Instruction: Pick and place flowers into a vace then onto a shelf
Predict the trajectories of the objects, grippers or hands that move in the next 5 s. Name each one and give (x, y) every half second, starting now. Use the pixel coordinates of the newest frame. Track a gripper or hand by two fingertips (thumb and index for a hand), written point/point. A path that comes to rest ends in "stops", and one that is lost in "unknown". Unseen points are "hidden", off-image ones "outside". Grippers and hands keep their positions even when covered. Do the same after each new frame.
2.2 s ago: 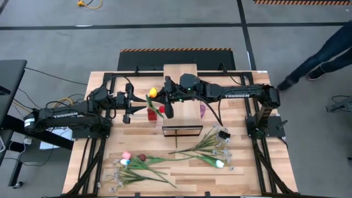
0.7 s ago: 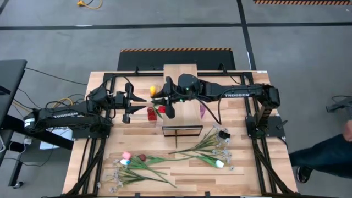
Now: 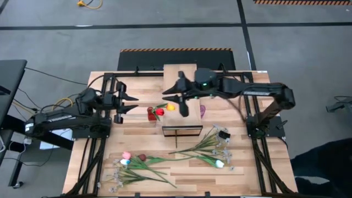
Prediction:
human hand: outside (328, 149)/(327, 154) (345, 153)/(344, 157) (347, 155)/(347, 158) outside outside (346, 132)/(342, 125) outside outside (309, 110)/(303, 106) (313, 48)/(303, 56)
robot's left gripper: (138, 100)/(138, 105) (136, 108)/(135, 113) (140, 122)/(139, 127) (146, 138)/(145, 143) (143, 144)/(143, 148) (146, 143)/(145, 148) (139, 143)/(138, 148) (131, 140)/(129, 145) (131, 145)/(129, 149) (128, 146)/(125, 150) (128, 147)/(125, 151)
robot's right gripper: (163, 98)/(163, 94) (185, 106)/(184, 101) (203, 124)/(202, 120) (210, 145)/(208, 140) (213, 145)/(213, 141) (212, 145)/(212, 141) (204, 144)/(203, 140) (189, 153)/(189, 149) (177, 155)/(178, 151) (176, 160)/(176, 156) (179, 163)/(179, 159)

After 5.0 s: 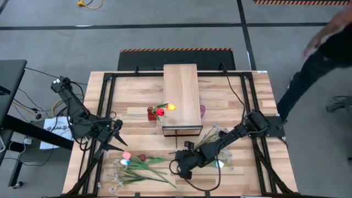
dark maroon tulip: (156, 160) (152, 157) (148, 154) (148, 155) (160, 165) (159, 164) (160, 163) (160, 160) (157, 162) (144, 155) (132, 148)
robot's left gripper: (128, 147)/(125, 151) (128, 147)/(125, 151) (128, 147)/(125, 151) (128, 146)/(125, 151) (128, 144)/(126, 149) (128, 145)/(126, 149) (128, 145)/(126, 149) (128, 145)/(126, 149) (128, 145)/(126, 149) (131, 135)/(129, 142) (138, 133)/(135, 141)
robot's right gripper: (179, 163)/(179, 159) (179, 160)/(179, 159) (176, 163)/(176, 163) (173, 156)/(173, 156) (170, 153)/(170, 153) (172, 164)/(172, 163) (174, 166)/(174, 162) (176, 162)/(176, 162) (171, 162)/(171, 162) (152, 138)/(152, 138) (140, 141)/(140, 141)

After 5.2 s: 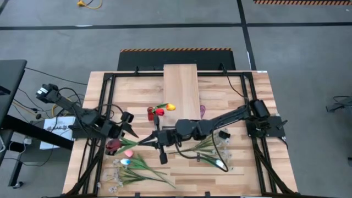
dark maroon tulip: (127, 145) (126, 141) (125, 139) (126, 138) (136, 137) (146, 136) (154, 120) (150, 96) (141, 85) (141, 89) (141, 89)
robot's left gripper: (139, 138)/(135, 146) (138, 139)/(135, 146) (140, 140)/(138, 144) (140, 143)/(140, 143) (142, 144)/(142, 144) (157, 139)/(157, 140) (165, 121)/(165, 121) (159, 91)/(159, 91) (150, 87)/(150, 87) (148, 90)/(148, 90) (148, 93)/(148, 93)
robot's right gripper: (138, 144)/(138, 144) (138, 141)/(138, 141) (139, 140)/(139, 140) (143, 147)/(142, 143) (153, 151)/(152, 145) (178, 132)/(176, 126) (190, 131)/(188, 125) (196, 130)/(194, 123) (206, 125)/(204, 119) stops

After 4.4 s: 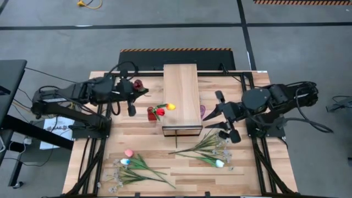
dark maroon tulip: (141, 89) (141, 89) (141, 90) (144, 91) (142, 92) (143, 94) (145, 99) (147, 102) (150, 104) (152, 105) (153, 104)
robot's left gripper: (149, 90)/(149, 90) (149, 91)/(149, 91) (148, 94)/(148, 94) (151, 96)/(151, 96) (147, 95)/(147, 95) (149, 98)/(149, 98) (151, 102)/(151, 104) (152, 103)/(153, 106) (147, 103)/(148, 108) (130, 94)/(131, 100) (126, 100)/(125, 106)
robot's right gripper: (205, 127)/(203, 121) (205, 127)/(203, 121) (205, 127)/(203, 121) (205, 127)/(203, 121) (205, 127)/(203, 121) (205, 127)/(203, 121) (205, 127)/(204, 121) (205, 127)/(204, 121) (206, 125)/(205, 119) (210, 116)/(210, 111) (212, 132)/(212, 128)

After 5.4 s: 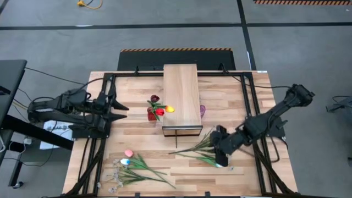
white tulip: (206, 160) (206, 160) (206, 159) (206, 158) (206, 157) (206, 165) (205, 163) (203, 157) (200, 153) (198, 151) (197, 149)
robot's left gripper: (130, 110)/(128, 116) (133, 119)/(131, 126) (138, 130)/(136, 137) (141, 136)/(139, 143) (141, 139)/(138, 146) (139, 141)/(136, 148) (142, 150)/(139, 157) (152, 159)/(149, 165) (168, 153)/(167, 160) (179, 149)/(176, 158) (183, 154)/(181, 161)
robot's right gripper: (208, 152)/(208, 147) (205, 162)/(205, 157) (209, 166)/(209, 162) (211, 165)/(212, 161) (212, 164)/(213, 164) (213, 168)/(213, 168) (215, 165)/(215, 165) (215, 158)/(215, 158) (210, 149)/(210, 149) (209, 149)/(209, 149) (207, 146)/(207, 146)

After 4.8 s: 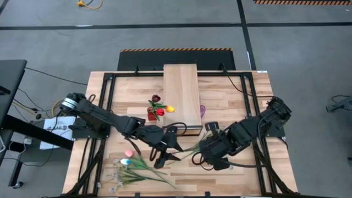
white tulip: (197, 150) (196, 148) (196, 147) (196, 147) (196, 147) (196, 148) (195, 144) (189, 143) (181, 154) (182, 161) (184, 167)
robot's left gripper: (183, 153)/(181, 160) (183, 154)/(180, 161) (180, 153)/(178, 161) (179, 152)/(177, 159) (177, 153)/(176, 155) (175, 153)/(175, 153) (174, 148)/(174, 148) (171, 142)/(171, 142) (170, 150)/(170, 150) (173, 156)/(173, 156) (172, 158)/(172, 158)
robot's right gripper: (207, 147)/(207, 147) (206, 145)/(206, 145) (204, 144)/(204, 144) (202, 143)/(202, 143) (201, 144)/(201, 144) (196, 146)/(196, 143) (206, 136)/(207, 126) (215, 124)/(218, 115) (203, 129)/(208, 123) (178, 146)/(181, 139) (175, 153)/(178, 142)

